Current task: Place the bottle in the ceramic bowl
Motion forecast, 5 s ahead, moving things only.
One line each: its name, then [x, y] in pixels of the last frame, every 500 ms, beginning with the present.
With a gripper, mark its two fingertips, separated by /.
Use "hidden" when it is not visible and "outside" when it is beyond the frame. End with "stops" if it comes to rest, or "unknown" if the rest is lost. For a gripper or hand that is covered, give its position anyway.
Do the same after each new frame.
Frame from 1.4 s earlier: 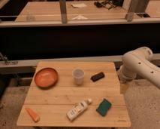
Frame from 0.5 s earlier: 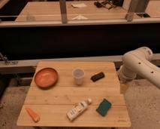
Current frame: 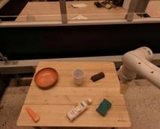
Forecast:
robot's right gripper: [123, 93]/[119, 75] [118, 94]/[112, 76] [113, 95]/[106, 77] [107, 96]/[98, 79] [103, 97]/[94, 80] [101, 98]/[90, 82] [98, 101]/[87, 85] [96, 103]/[85, 87] [95, 106]/[84, 90] [93, 108]/[82, 93] [92, 111]/[81, 95]

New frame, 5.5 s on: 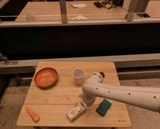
white plastic bottle: [78, 110] [78, 110] [78, 110] [78, 110] [79, 110] [78, 109] [77, 106] [76, 103] [76, 98] [74, 95] [73, 90]
robot's right gripper: [91, 113]/[80, 97] [90, 114]/[79, 99] [89, 115]/[78, 101] [87, 116]/[77, 103] [85, 112]/[79, 105] [81, 107]/[79, 105] [82, 106]/[78, 101] [80, 101]/[78, 98] [78, 96]/[77, 95] [77, 93]/[76, 91] [76, 89]/[74, 87]

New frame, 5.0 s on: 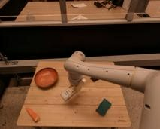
white plastic bottle: [73, 90] [70, 85] [67, 81] [63, 79] [61, 77] [58, 76] [55, 76] [54, 75] [54, 74] stops
robot's right gripper: [76, 89]/[74, 87] [73, 84]/[71, 82] [69, 79]/[68, 78] [66, 77]/[65, 76] [63, 76]/[62, 75] [60, 74]/[59, 73] [58, 73]/[57, 72] [58, 73]/[56, 71] [58, 72]/[55, 70] [58, 72]/[54, 69] [58, 71]/[54, 68]

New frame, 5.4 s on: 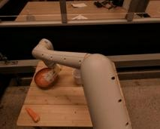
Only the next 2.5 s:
white plastic bottle: [52, 73] [52, 73] [51, 73] [51, 73] [49, 74] [48, 74]
robot's right gripper: [57, 71]/[54, 68] [57, 71]/[53, 67] [58, 71]/[52, 66] [58, 71]/[52, 66] [58, 71]/[51, 65] [59, 71]/[50, 64]

